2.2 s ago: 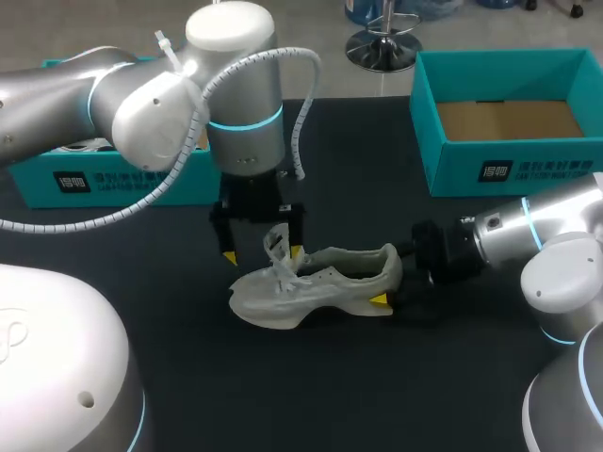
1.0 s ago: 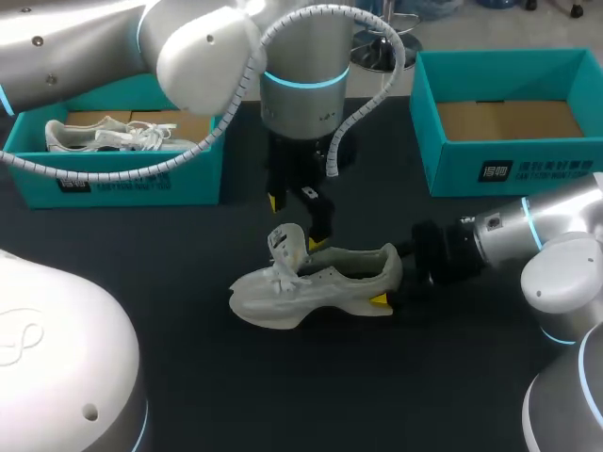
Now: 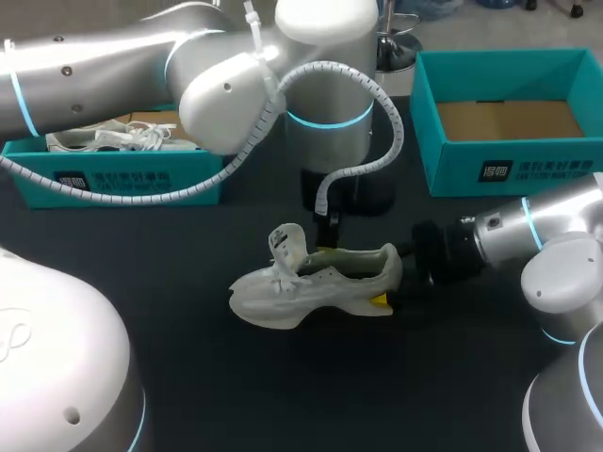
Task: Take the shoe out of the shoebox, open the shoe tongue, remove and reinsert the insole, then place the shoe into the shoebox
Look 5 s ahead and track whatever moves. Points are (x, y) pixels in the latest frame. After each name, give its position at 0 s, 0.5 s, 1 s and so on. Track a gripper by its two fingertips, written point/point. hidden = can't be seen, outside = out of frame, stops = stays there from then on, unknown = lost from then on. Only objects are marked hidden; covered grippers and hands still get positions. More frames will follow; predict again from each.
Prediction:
robot's left gripper: (330, 243)/(328, 251) (333, 246)/(333, 247) (346, 261)/(346, 262) (351, 273)/(350, 273) (344, 287)/(344, 288) (344, 294)/(344, 295) (345, 293)/(344, 302) (344, 294)/(344, 299) (346, 291)/(346, 292) (344, 285)/(344, 286) (337, 276)/(337, 277)

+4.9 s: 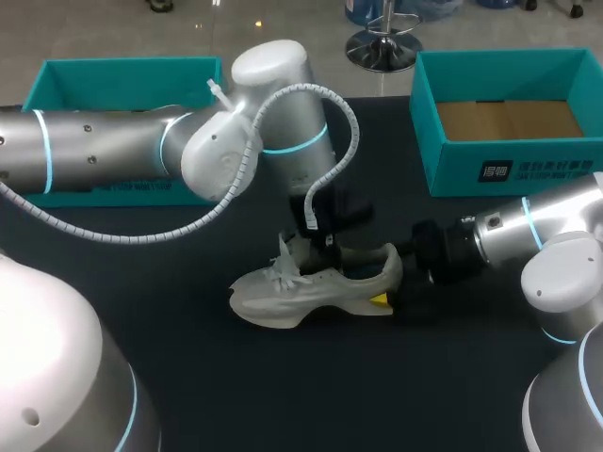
blue insole: (320, 283) (325, 274) (331, 264) (335, 264) (340, 264) (341, 264) (343, 263) (350, 252) (360, 237) (368, 215) (364, 209)
robot's left gripper: (338, 277)/(338, 278) (337, 266)/(337, 267) (339, 254)/(339, 255) (351, 251)/(351, 251) (360, 250)/(356, 264) (353, 257)/(351, 274) (351, 264)/(351, 266) (356, 255)/(356, 257) (367, 229)/(367, 231) (368, 206)/(367, 208) (363, 201)/(362, 203)

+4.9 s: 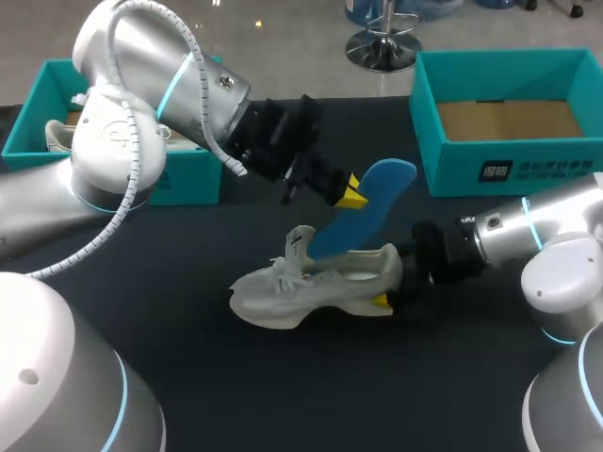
blue insole: (363, 211) (367, 199) (371, 187) (353, 181) (336, 165) (344, 158) (344, 132) stops
robot's left gripper: (363, 201)/(362, 203) (364, 196)/(364, 198) (371, 172)/(371, 173) (350, 161)/(350, 162) (324, 134)/(324, 134) (332, 128)/(331, 128) (324, 100)/(323, 100) stops

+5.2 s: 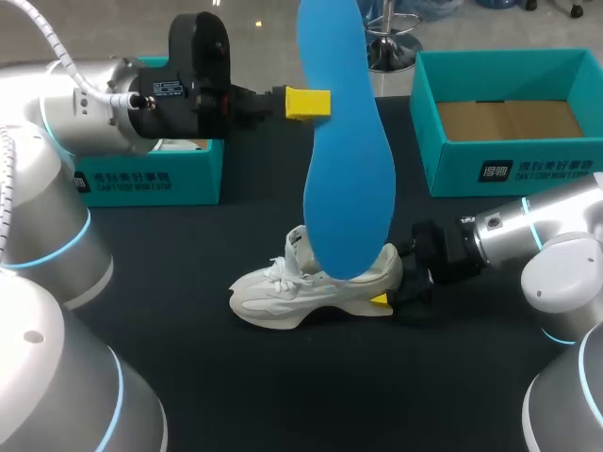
robot's right gripper: (371, 302)/(369, 269) (371, 306)/(369, 266) (382, 301)/(380, 263) (383, 287)/(385, 250) (379, 283)/(384, 244) (376, 278)/(377, 237) (373, 274)/(371, 232) (374, 275)/(370, 234) (374, 277)/(371, 236) (375, 276)/(372, 235) (357, 255)/(354, 213)

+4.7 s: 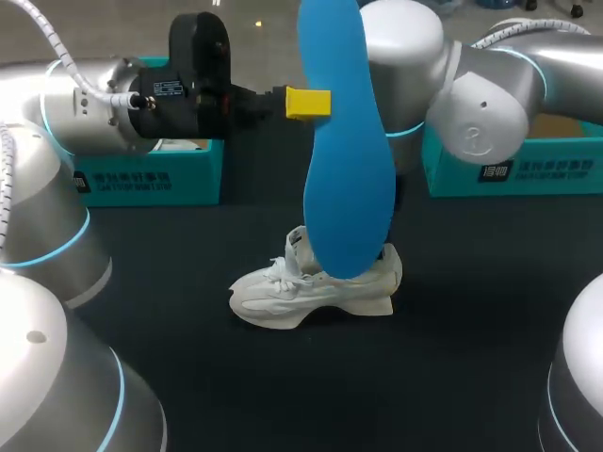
white sneaker: (317, 285) (317, 285) (317, 285) (313, 280) (310, 274) (306, 268) (312, 251) (320, 239) (329, 238) (333, 239) (334, 242)
robot's right gripper: (373, 262)/(370, 220) (348, 259)/(344, 219) (348, 268)/(347, 236) (346, 267)/(346, 263) (344, 264)/(345, 263) (343, 259)/(344, 258) (347, 254)/(348, 254) (345, 255)/(347, 255) (356, 253)/(358, 253) (350, 255)/(352, 255) (344, 253)/(356, 255)

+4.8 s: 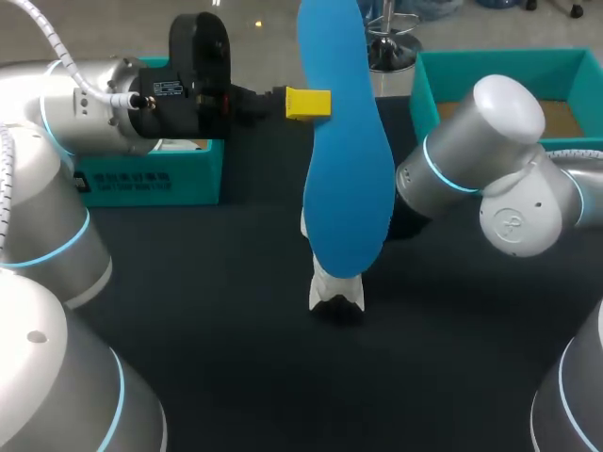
blue insole: (347, 134) (347, 134) (347, 134) (347, 134) (347, 134) (347, 134) (347, 134) (347, 134) (331, 127) (317, 129) (314, 140)
robot's left gripper: (328, 103)/(327, 103) (328, 103)/(327, 103) (328, 103)/(327, 103) (327, 103)/(327, 103) (327, 103)/(327, 103) (327, 103)/(327, 103) (327, 103)/(326, 103) (328, 104)/(327, 103) (316, 116)/(315, 118) (304, 121)/(304, 123) (302, 137)/(301, 139)
robot's right gripper: (351, 256)/(353, 257) (328, 234)/(357, 243) (340, 221)/(367, 235) (347, 198)/(367, 220) (379, 157)/(389, 188) (382, 165)/(391, 196) (376, 163)/(382, 195) (367, 156)/(373, 190) stops

